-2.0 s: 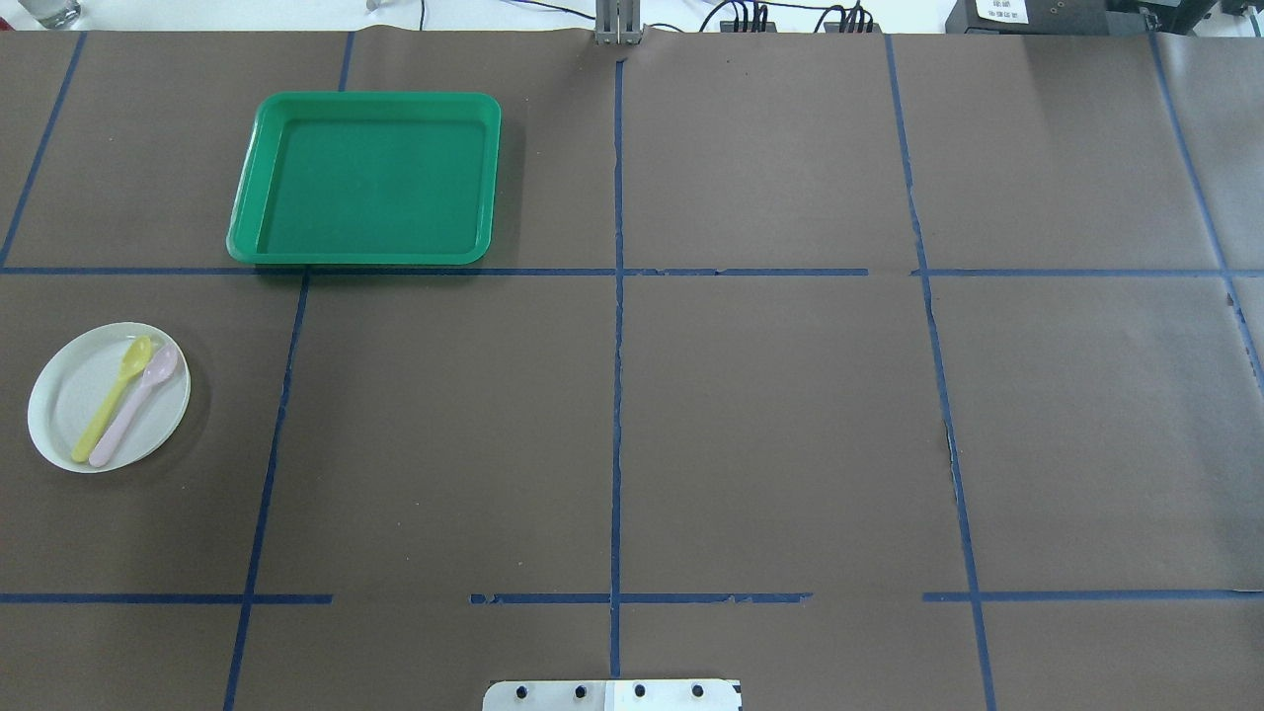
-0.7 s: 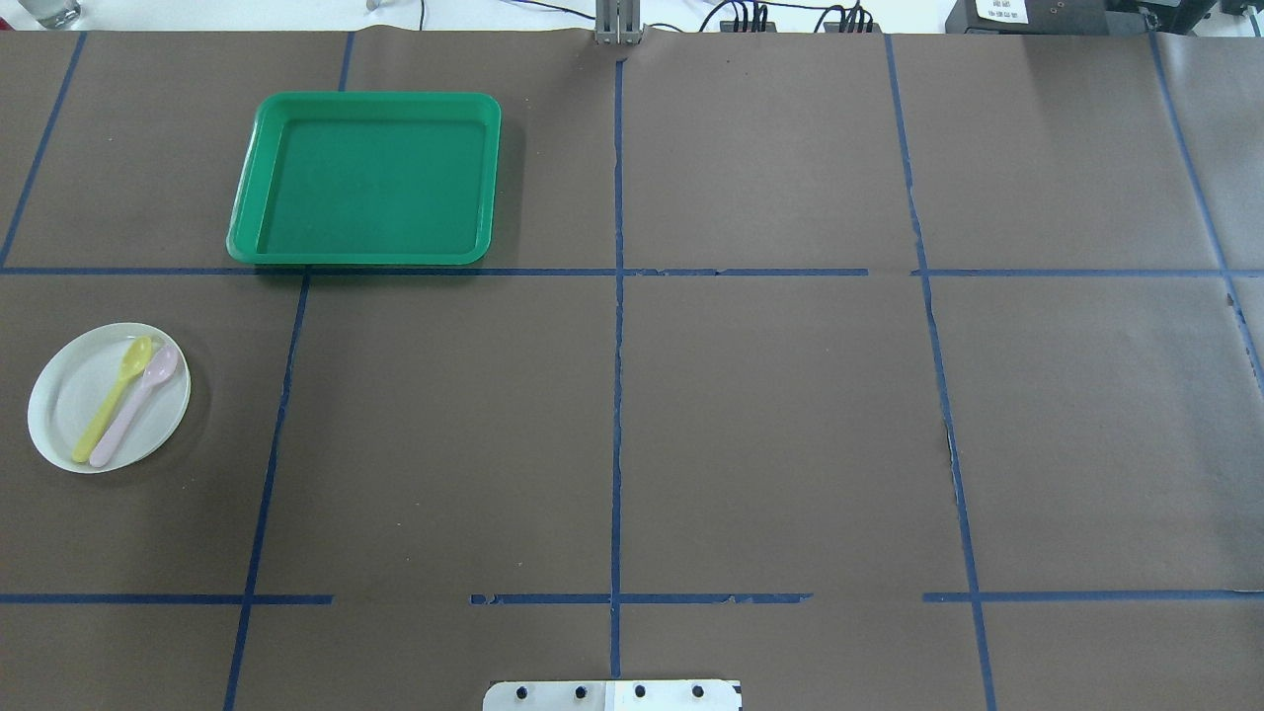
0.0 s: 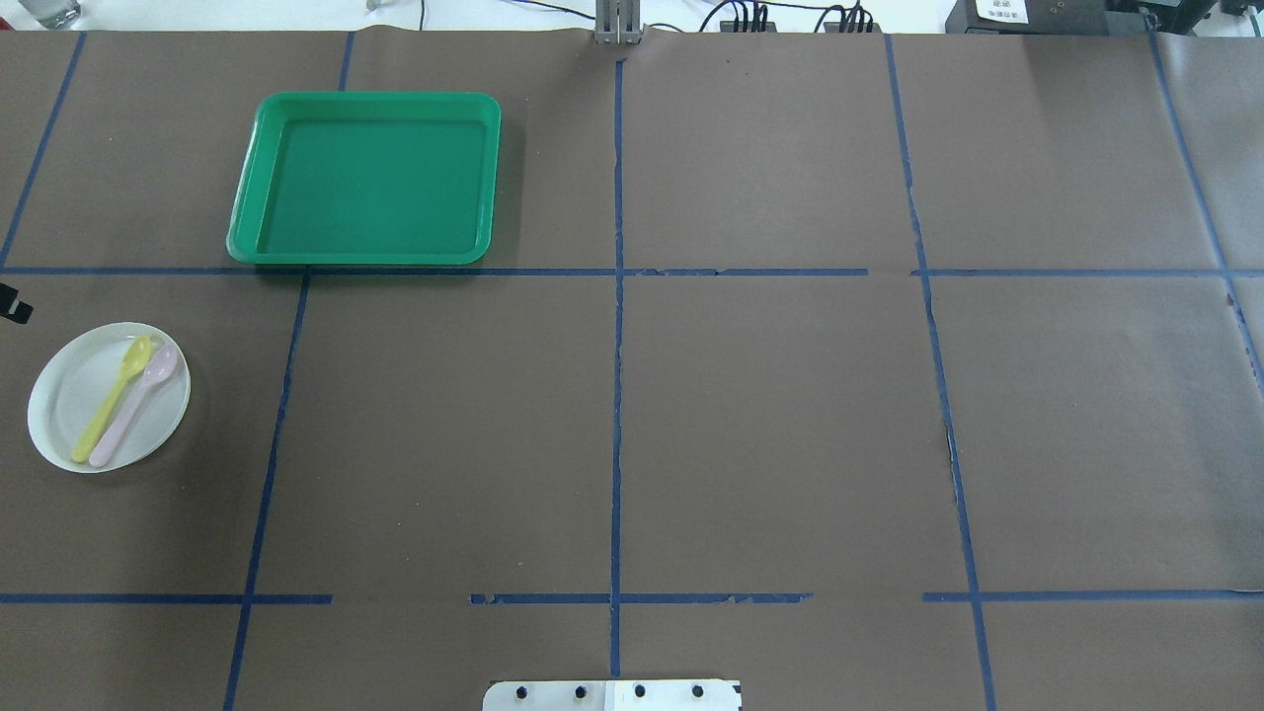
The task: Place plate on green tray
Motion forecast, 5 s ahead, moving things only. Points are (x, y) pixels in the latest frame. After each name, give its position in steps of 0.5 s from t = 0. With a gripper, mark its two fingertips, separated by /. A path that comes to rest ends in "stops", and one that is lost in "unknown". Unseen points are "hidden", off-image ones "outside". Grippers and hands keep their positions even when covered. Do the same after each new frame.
white plate: (109, 397) (109, 397) (115, 391) (122, 384) (133, 376) (182, 346) (226, 284) (286, 210) (340, 153) (365, 168) (377, 176)
yellow plastic spoon: (115, 395) (115, 395) (120, 388) (127, 380) (137, 372) (186, 344) (229, 282) (288, 209) (340, 153) (365, 168) (377, 176)
pink plastic spoon: (136, 403) (136, 403) (143, 394) (151, 384) (163, 373) (212, 341) (257, 276) (312, 200) (362, 141) (385, 156) (397, 164)
black robot gripper: (30, 312)/(16, 320) (63, 340)/(53, 346) (70, 349)/(61, 355) (74, 356)/(65, 362) (80, 360)/(72, 366) (117, 336)/(109, 342) (161, 282)/(153, 290) (223, 220)/(217, 228) (280, 171)/(273, 180) (308, 180)/(294, 192) (303, 173)/(268, 195)

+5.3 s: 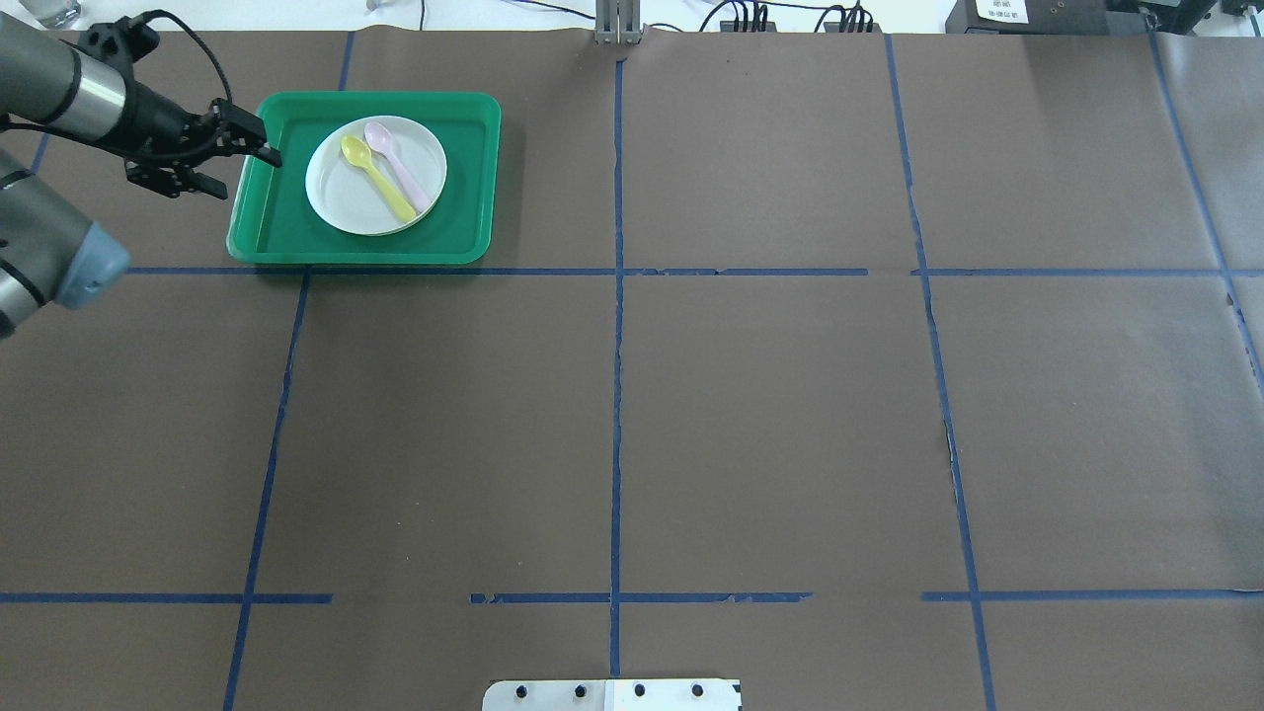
black robot gripper: (280, 160)/(225, 192) (89, 196)/(28, 205) outside outside outside outside outside outside outside outside outside

